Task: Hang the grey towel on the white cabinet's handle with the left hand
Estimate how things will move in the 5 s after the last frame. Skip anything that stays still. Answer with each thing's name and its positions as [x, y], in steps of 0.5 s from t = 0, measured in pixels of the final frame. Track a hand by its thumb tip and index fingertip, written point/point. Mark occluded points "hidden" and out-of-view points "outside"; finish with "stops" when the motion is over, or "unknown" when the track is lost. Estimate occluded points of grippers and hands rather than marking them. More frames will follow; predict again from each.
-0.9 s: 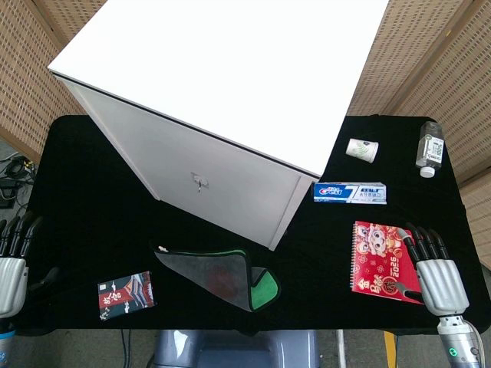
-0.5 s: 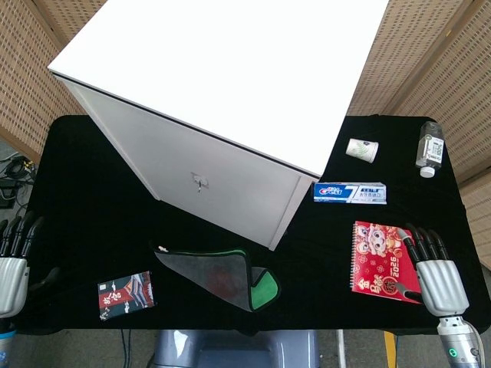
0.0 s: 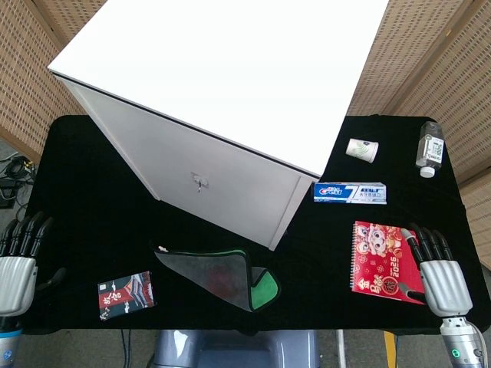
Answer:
grey and green towel: [226, 277] [226, 277] [226, 277] [226, 277] [226, 277] [226, 276] [216, 267] [200, 260] [205, 253] [214, 249] [220, 248]
left hand: [64, 271]/[51, 219] [106, 274]/[113, 232] [144, 268]/[153, 239] [166, 265]/[173, 248] [170, 264]/[176, 254] [170, 260]/[174, 252] [165, 243]/[159, 234] [157, 234]/[148, 226] [173, 227]/[165, 221] [189, 223]/[181, 218] [195, 220]/[188, 216]
right hand: [400, 284]/[404, 231] [400, 284]/[404, 230] [402, 284]/[406, 229] [404, 283]/[410, 228] stops

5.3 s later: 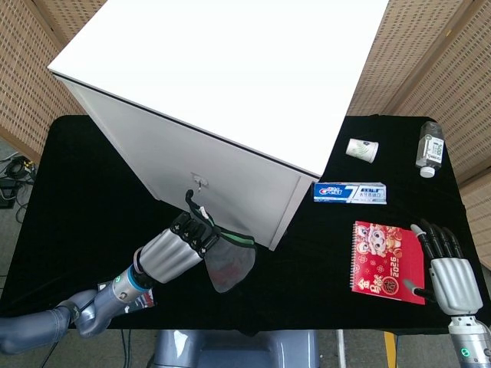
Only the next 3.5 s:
grey and green towel: [224, 247] [222, 245] [228, 250] [230, 248] [227, 246] [228, 247] [223, 245] [210, 240]
left hand: [196, 219]/[189, 215] [196, 218]/[190, 214] [201, 219]/[195, 215] [205, 218]/[199, 214] [202, 215]/[197, 212] [202, 215]/[197, 212] [197, 214]/[191, 210] [194, 213]/[186, 199]

